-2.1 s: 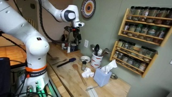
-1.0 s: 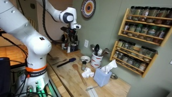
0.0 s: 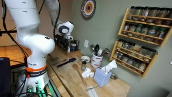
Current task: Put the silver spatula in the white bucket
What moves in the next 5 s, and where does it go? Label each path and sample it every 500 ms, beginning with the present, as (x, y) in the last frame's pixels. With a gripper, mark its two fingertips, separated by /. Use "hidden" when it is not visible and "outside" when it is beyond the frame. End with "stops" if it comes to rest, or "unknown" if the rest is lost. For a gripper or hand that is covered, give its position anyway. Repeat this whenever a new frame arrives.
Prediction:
silver spatula: (53, 57) (53, 57) (53, 57) (53, 57) (53, 57) (53, 57) (54, 56) (56, 55) (61, 50) (63, 44) (71, 42)
gripper: (63, 50)/(58, 46) (61, 56)/(56, 52) (60, 60)/(55, 55) (60, 60)/(55, 55) (59, 59)/(54, 54) (56, 59)/(54, 57) (56, 58)/(56, 57) (58, 54)/(58, 54) (62, 48)/(62, 47) (66, 41)/(65, 40) (73, 31)/(73, 31)

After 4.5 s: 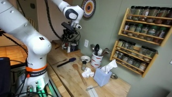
silver spatula: (63, 44) (71, 42) (80, 40) (88, 38) (92, 38) (94, 41) (95, 44) (97, 48) (97, 50) (97, 51) (97, 52)
gripper: (66, 40)/(66, 40) (74, 31)/(73, 31) (82, 31)/(82, 31) (88, 30)/(87, 30) (91, 31)/(90, 31) (94, 33)/(93, 33) (95, 37)/(95, 37) (97, 40)/(97, 40) (98, 43)/(97, 43) (98, 45)/(97, 45) (98, 45)/(98, 45)

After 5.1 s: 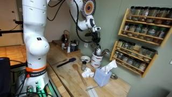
gripper: (99, 45)/(97, 45) (100, 43)/(95, 43) (93, 43)/(88, 42) (92, 45)/(89, 44) (94, 45)/(94, 45) (96, 46)/(96, 46) (99, 46)/(98, 46) (99, 47)/(99, 47) (94, 45)/(93, 44) (88, 41)/(84, 40) (81, 36)/(77, 35)

